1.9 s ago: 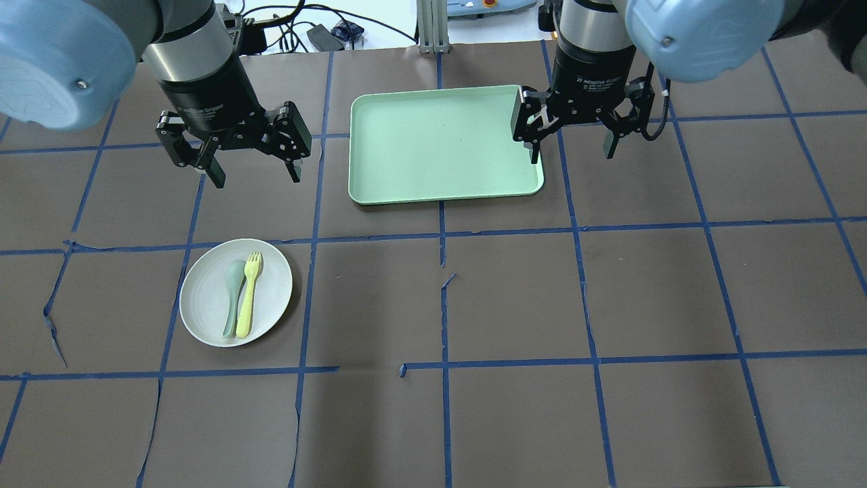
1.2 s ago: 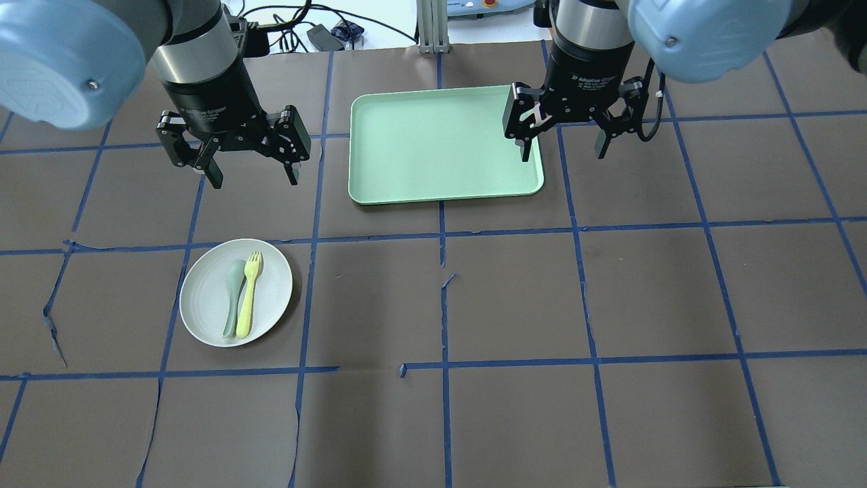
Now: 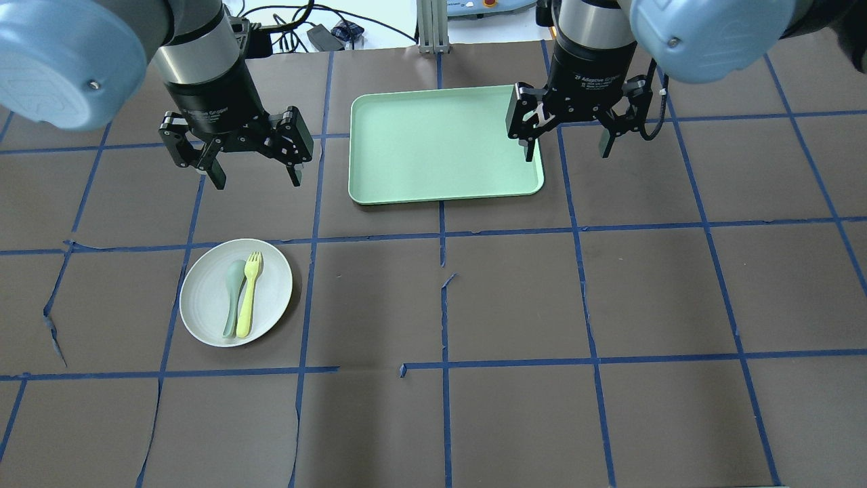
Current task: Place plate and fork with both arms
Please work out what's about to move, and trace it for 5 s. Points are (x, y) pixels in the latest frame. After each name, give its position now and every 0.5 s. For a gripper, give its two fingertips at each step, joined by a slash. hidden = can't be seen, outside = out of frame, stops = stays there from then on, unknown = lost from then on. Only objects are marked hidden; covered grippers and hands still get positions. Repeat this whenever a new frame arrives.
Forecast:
white round plate: (236, 293) (236, 293) (236, 293) (236, 293) (236, 293) (236, 293) (236, 293) (237, 279) (228, 229) (294, 156) (386, 126)
yellow plastic fork: (248, 294) (248, 294) (248, 294) (248, 294) (248, 294) (248, 294) (248, 294) (253, 277) (245, 227) (307, 157) (395, 130)
pale green spoon: (233, 296) (233, 296) (233, 296) (233, 296) (233, 296) (233, 296) (233, 296) (235, 276) (226, 228) (291, 159) (381, 134)
robot's left gripper: (227, 185)/(296, 182) (229, 187)/(297, 184) (220, 191)/(287, 189) (125, 208)/(183, 203) (135, 272)/(180, 262) (163, 294)/(198, 285) (178, 295)/(198, 290) (187, 288)/(189, 288) (168, 243)/(170, 243) (243, 165)/(245, 165) (336, 127)/(338, 127)

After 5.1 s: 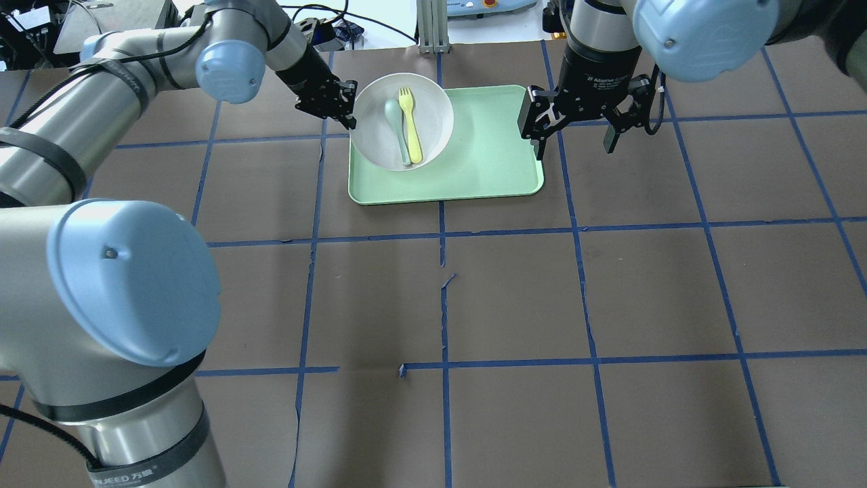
white round plate: (402, 122) (426, 133) (447, 142) (447, 142) (447, 142) (447, 142) (447, 142) (446, 142) (445, 142) (443, 142) (438, 141)
yellow plastic fork: (410, 126) (434, 135) (456, 144) (455, 145) (454, 146) (454, 146) (454, 146) (454, 146) (454, 146) (455, 145) (462, 136)
pale green spoon: (397, 130) (420, 140) (442, 149) (442, 149) (442, 149) (442, 149) (441, 149) (440, 150) (439, 150) (436, 150) (429, 149)
robot's left gripper: (350, 126)/(352, 126) (391, 142)/(392, 142) (395, 134)/(405, 134) (349, 111)/(385, 109) (277, 115)/(323, 110) (263, 122)/(310, 120) (261, 121)/(308, 119) stops
robot's right gripper: (541, 155)/(605, 149) (541, 154)/(605, 148) (538, 146)/(601, 141) (519, 123)/(577, 121) (483, 117)/(529, 116) (465, 124)/(494, 124) (455, 133)/(479, 133) (451, 139)/(475, 139) (451, 144)/(474, 145) (452, 146)/(470, 147) (459, 140)/(463, 140)

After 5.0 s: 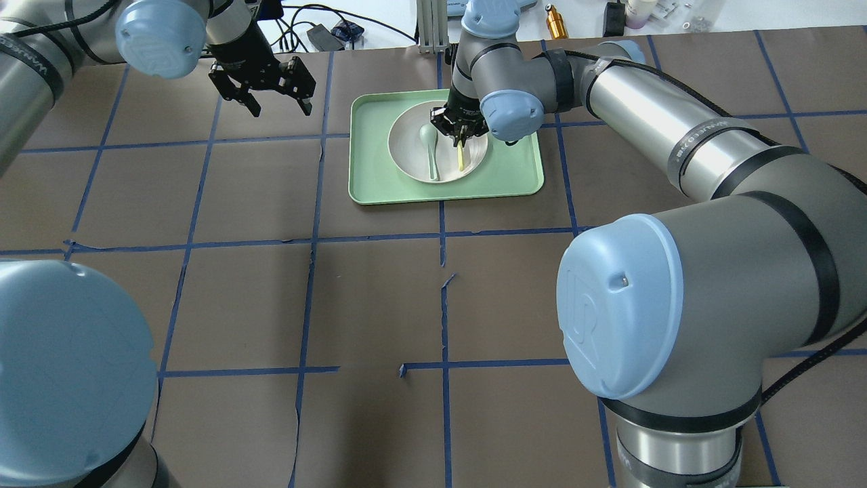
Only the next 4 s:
yellow plastic fork: (461, 138) (478, 120) (513, 127) (503, 141) stops
robot's left gripper: (260, 114)/(307, 112) (258, 112)/(306, 110) (259, 112)/(307, 110) (261, 113)/(308, 110) (256, 107)/(306, 104) (246, 124)/(302, 118) (235, 135)/(296, 130) (219, 146)/(283, 141) (217, 151)/(282, 146)
robot's right gripper: (459, 141)/(463, 142) (479, 115)/(483, 115) (515, 130)/(518, 130) (507, 133)/(534, 131) (499, 120)/(548, 117) (527, 128)/(586, 125) (551, 127)/(617, 125) stops

